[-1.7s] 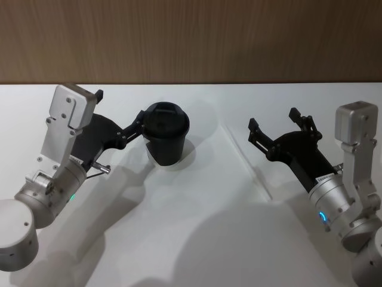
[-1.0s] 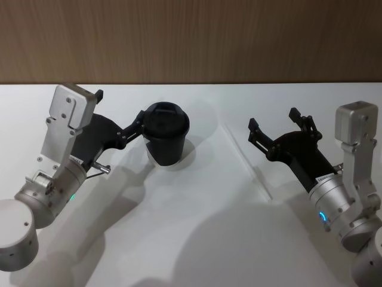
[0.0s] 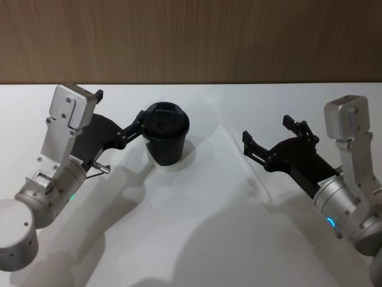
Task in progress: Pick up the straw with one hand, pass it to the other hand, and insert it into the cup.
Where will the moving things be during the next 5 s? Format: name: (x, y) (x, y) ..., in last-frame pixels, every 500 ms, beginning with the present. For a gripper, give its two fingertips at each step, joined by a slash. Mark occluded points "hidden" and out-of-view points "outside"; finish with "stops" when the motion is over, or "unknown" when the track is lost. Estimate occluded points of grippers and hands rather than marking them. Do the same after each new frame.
white straw: (247, 161) (247, 161) (247, 161) (247, 161) (247, 161) (247, 161) (247, 161) (247, 160) (248, 161) (248, 155) (246, 119)
robot's right gripper: (246, 134)/(286, 118) (248, 153)/(287, 138) (248, 166)/(286, 152) (245, 174)/(281, 161) (246, 176)/(281, 164) (246, 178)/(280, 165) (246, 181)/(278, 168) (254, 178)/(271, 171) (262, 179)/(266, 177) (263, 172)/(264, 172) (261, 141)/(262, 140)

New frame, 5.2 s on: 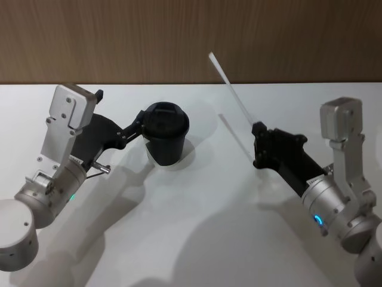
white straw: (242, 102) (218, 55) (191, 26) (174, 29) (157, 32) (153, 33) stops
robot's left gripper: (101, 92)/(141, 112) (101, 92)/(141, 112) (101, 92)/(141, 112) (101, 92)/(141, 112) (101, 91)/(141, 112) (109, 82)/(148, 102) (121, 71)/(157, 94) (118, 60)/(153, 85) (105, 48)/(140, 74) (105, 34)/(134, 56) (116, 23)/(136, 37)
robot's right gripper: (257, 126)/(258, 126) (239, 85)/(241, 84) (212, 57)/(214, 56) (191, 55)/(192, 54) (179, 62)/(180, 61) (175, 64)/(177, 63) stops

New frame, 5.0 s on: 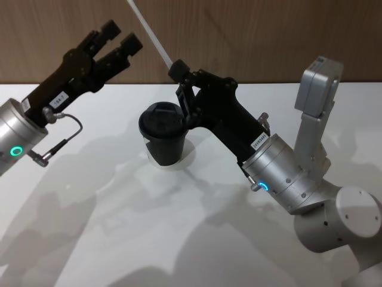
white straw: (150, 32) (150, 32) (150, 32) (150, 32) (149, 33) (150, 33) (155, 33) (153, 37) (148, 44) (144, 46) (143, 50)
robot's left gripper: (116, 23)/(136, 37) (130, 14)/(143, 19) (144, 4)/(152, 5) outside outside outside outside outside (156, 9)/(156, 10) (153, 20)/(154, 21) (154, 30)/(155, 30)
robot's right gripper: (174, 65)/(176, 64) (174, 65)/(176, 64) (174, 65)/(175, 64) (174, 65)/(176, 64) (174, 65)/(176, 64) (174, 65)/(176, 63) (162, 67)/(181, 55) (153, 74)/(190, 50) stops

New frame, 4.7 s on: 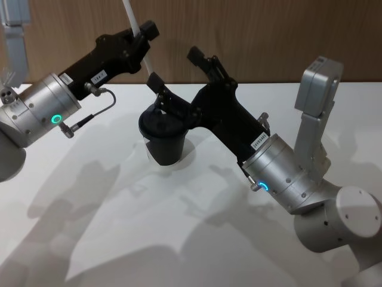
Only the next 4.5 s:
white straw: (142, 47) (143, 51) (144, 56) (145, 61) (149, 67) (152, 79) (153, 94) (155, 108) stops
robot's left gripper: (153, 25)/(154, 25) (155, 32)/(156, 33) (156, 38)/(157, 39) (158, 45)/(159, 45) (160, 48)/(161, 48) (165, 54)/(172, 57) (165, 59)/(184, 69) (156, 63)/(183, 78) (148, 68)/(176, 82) (139, 75)/(167, 90)
robot's right gripper: (152, 75)/(192, 50) (152, 75)/(192, 50) (152, 75)/(192, 50) (152, 75)/(192, 50) (152, 75)/(192, 50) (152, 75)/(192, 50) (152, 76)/(192, 50) (159, 78)/(199, 53) (170, 89)/(209, 64) (177, 107)/(214, 81)

